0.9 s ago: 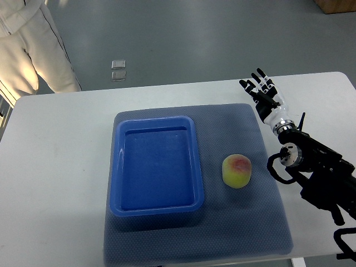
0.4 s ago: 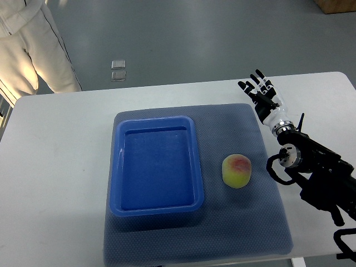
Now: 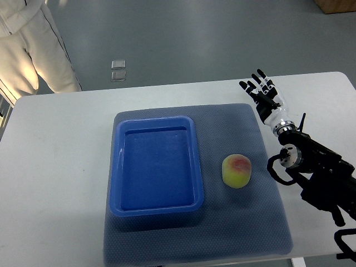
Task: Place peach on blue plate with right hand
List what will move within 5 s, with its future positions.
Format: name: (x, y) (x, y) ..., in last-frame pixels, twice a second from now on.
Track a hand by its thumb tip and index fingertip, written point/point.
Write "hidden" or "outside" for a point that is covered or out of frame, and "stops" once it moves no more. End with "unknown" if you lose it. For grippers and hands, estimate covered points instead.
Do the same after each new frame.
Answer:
black and white robot hand: (240, 83)/(248, 82) (243, 83)/(251, 82) (245, 82)/(255, 78) (248, 107)/(241, 79) (257, 130)/(229, 96) (258, 153)/(219, 124) (256, 172)/(217, 144) (249, 185)/(212, 156) (246, 188)/(210, 158) (244, 188)/(209, 159) (240, 190)/(215, 170)

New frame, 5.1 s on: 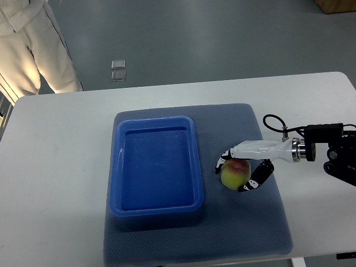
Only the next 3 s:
yellow-red peach: (235, 173) (219, 145) (181, 144) (161, 155) (161, 161) stops
black and white robot hand: (239, 190)/(216, 172) (222, 163)/(201, 147) (183, 162)/(163, 146) (164, 168)/(140, 147) (167, 168)/(136, 137) (195, 112)/(185, 82) (220, 67)/(230, 55)

